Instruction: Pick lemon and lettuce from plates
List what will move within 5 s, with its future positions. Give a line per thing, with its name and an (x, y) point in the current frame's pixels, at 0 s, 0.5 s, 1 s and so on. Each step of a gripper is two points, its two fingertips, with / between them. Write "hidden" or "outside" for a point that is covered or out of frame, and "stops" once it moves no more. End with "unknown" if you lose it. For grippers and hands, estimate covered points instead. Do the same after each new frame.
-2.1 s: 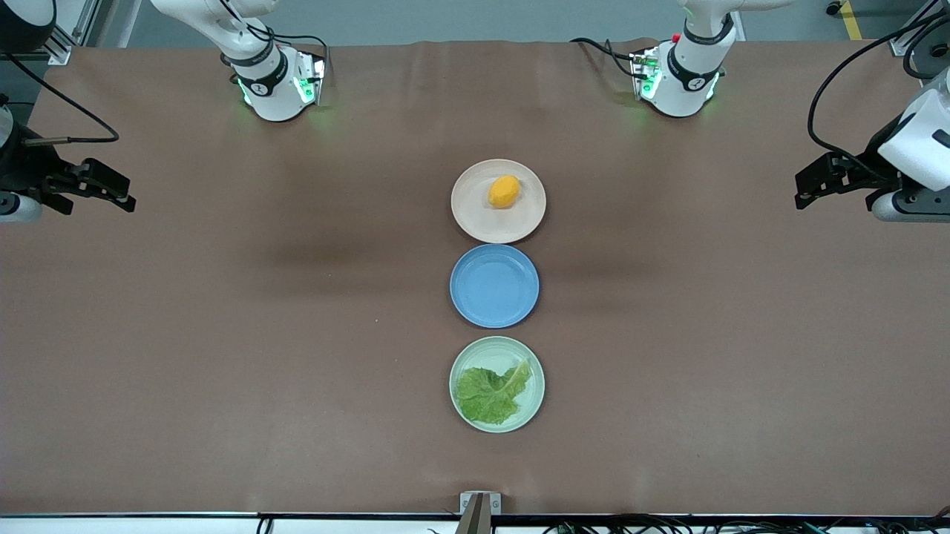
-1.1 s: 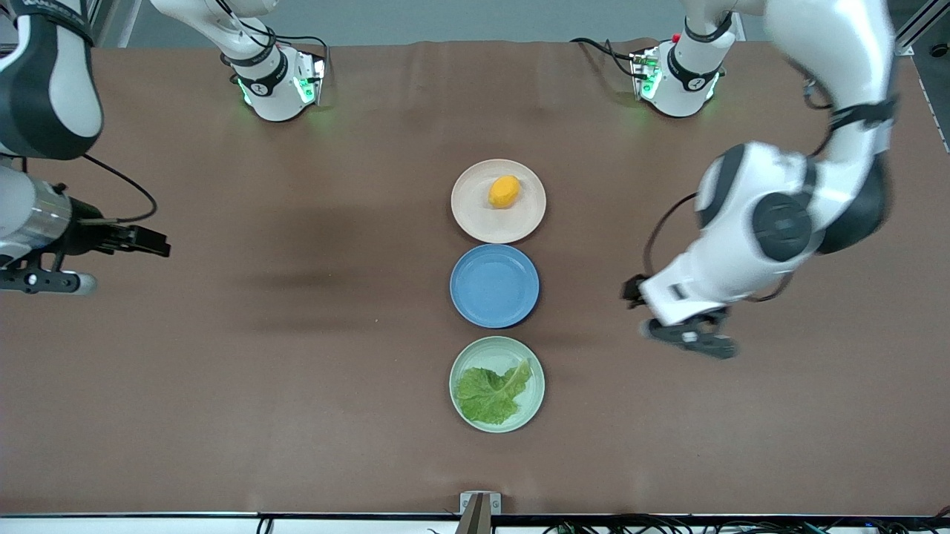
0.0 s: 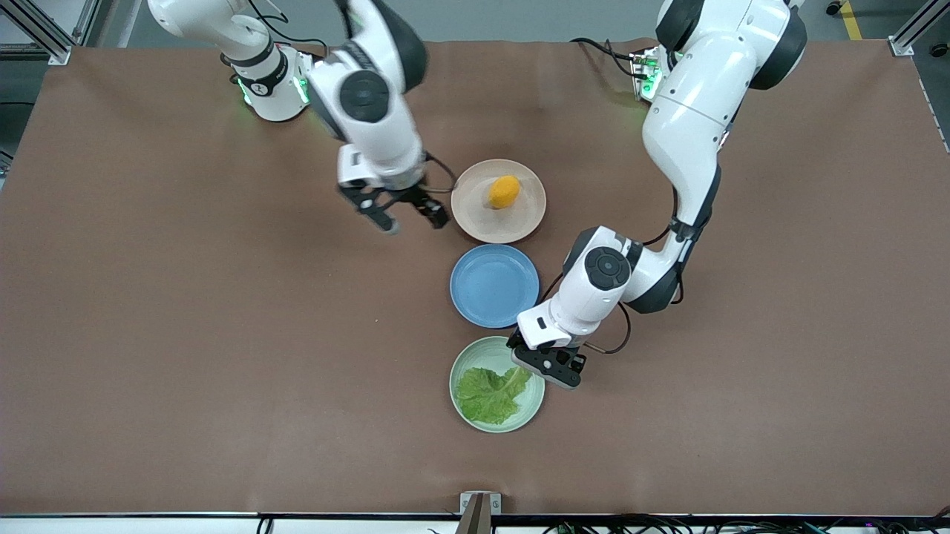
yellow lemon: (505, 191) (505, 191) (505, 191) (488, 202) (467, 216) (379, 251) (292, 283) (255, 293) (259, 299) (264, 295) (266, 292)
green lettuce leaf: (491, 393) (491, 393) (491, 393) (491, 395) (490, 398) (526, 406) (590, 402) (669, 362) (714, 337) stops
robot's left gripper: (515, 359)/(552, 378) (506, 368)/(537, 385) (504, 368)/(529, 386) (506, 372)/(521, 383) (512, 383)/(514, 384) (544, 393)/(546, 394) (617, 374)/(618, 374) (701, 330)/(703, 331) (732, 308)/(733, 308) (720, 308)/(729, 309) (720, 318)/(759, 322)
robot's right gripper: (403, 198)/(435, 224) (465, 197)/(491, 221) (482, 191)/(508, 214) (493, 186)/(513, 202) (469, 205)/(488, 219) (361, 259)/(386, 268) (268, 289)/(295, 291) (226, 302)/(251, 299) (247, 306)/(272, 303) (254, 300)/(278, 296) (254, 298)/(279, 294)

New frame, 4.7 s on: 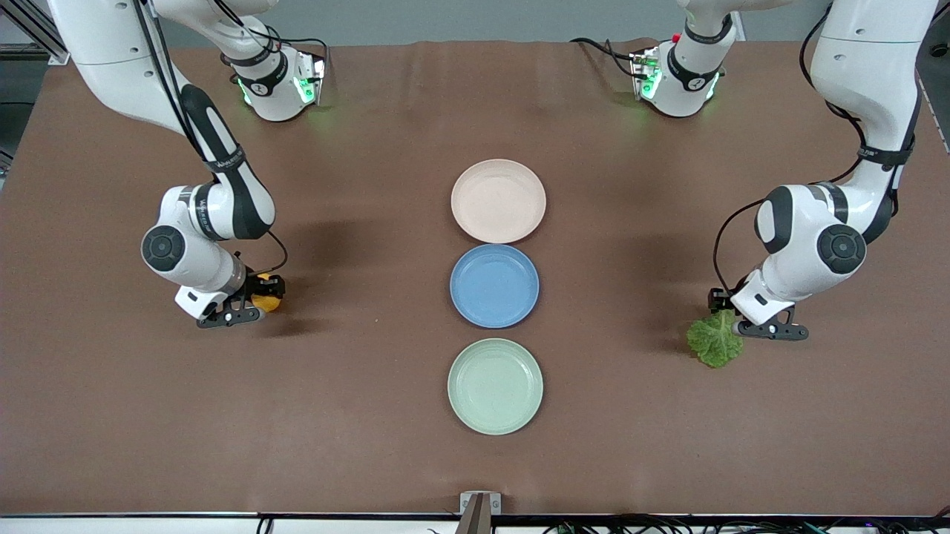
robot's left gripper: (713, 310)/(734, 312) (737, 317)/(782, 321) (821, 288)/(882, 291) (847, 223)/(913, 225) (846, 159)/(912, 157) (827, 155)/(891, 153) (804, 180)/(866, 180) stops
robot's right gripper: (254, 298)/(278, 294) (247, 300)/(279, 295) (206, 300)/(249, 294) (137, 290)/(186, 286) (94, 290)/(148, 287) (90, 282)/(146, 279) (89, 280)/(144, 277) (88, 259)/(143, 256) (79, 227)/(135, 224) (67, 216)/(125, 212) (58, 202)/(118, 198)

